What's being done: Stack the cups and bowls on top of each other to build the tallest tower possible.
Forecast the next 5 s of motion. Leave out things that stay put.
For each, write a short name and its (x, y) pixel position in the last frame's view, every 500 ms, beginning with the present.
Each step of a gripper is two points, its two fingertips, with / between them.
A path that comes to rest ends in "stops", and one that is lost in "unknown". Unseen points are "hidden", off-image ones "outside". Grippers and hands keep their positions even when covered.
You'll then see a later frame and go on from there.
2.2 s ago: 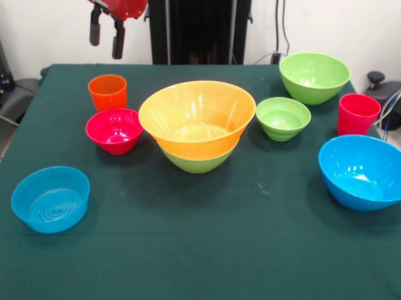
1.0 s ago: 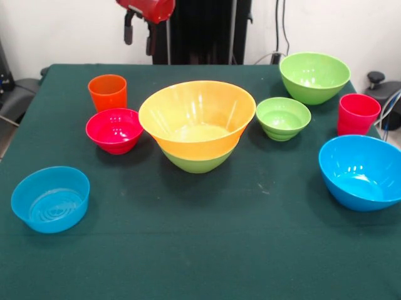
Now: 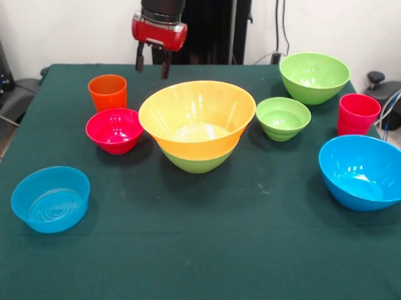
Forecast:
orange cup: (108, 96) (108, 96) (108, 96) (108, 96) (108, 96) (110, 94) (112, 92) (113, 89) (114, 85) (111, 85) (104, 85)
gripper: (162, 77)/(144, 72) (148, 76)/(130, 71) (129, 82)/(109, 77) (134, 93)/(113, 88) (144, 95)/(125, 91) (136, 90)/(117, 86) (132, 87)/(114, 83) (140, 92)/(122, 88) (138, 90)/(121, 87) (134, 86)/(116, 82) (123, 77)/(105, 71)

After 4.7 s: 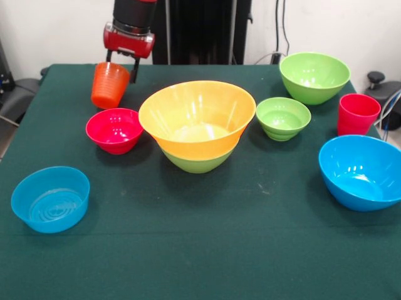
orange cup: (110, 85) (101, 87) (94, 96) (89, 106) (90, 108) (88, 108) (83, 102) (66, 85) (74, 48) (104, 28) (142, 33)
gripper: (130, 81)/(112, 77) (117, 78)/(99, 73) (113, 89)/(93, 84) (118, 95)/(97, 93) (128, 98)/(107, 97) (113, 98)/(107, 98) (108, 93)/(108, 93) (83, 78)/(83, 78) (86, 44)/(86, 44) (119, 20)/(119, 20) (163, 27)/(163, 27)

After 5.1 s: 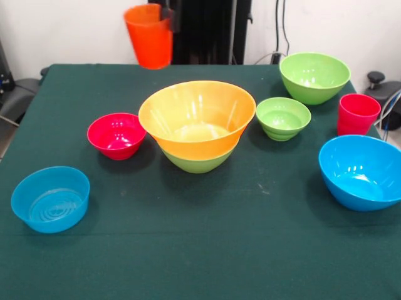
orange cup: (150, 36) (188, 68) (192, 86) (180, 86) (183, 92) (193, 98) (196, 97) (191, 96) (185, 99) (193, 104) (202, 107)
gripper: (171, 30)/(171, 30) (211, 64)/(211, 64) (217, 82)/(217, 82) (204, 82)/(204, 82) (204, 87)/(204, 87) (215, 93)/(215, 93) (220, 94)/(220, 94) (211, 90)/(211, 90) (204, 94)/(204, 94) (212, 101)/(212, 101) (223, 102)/(223, 102)

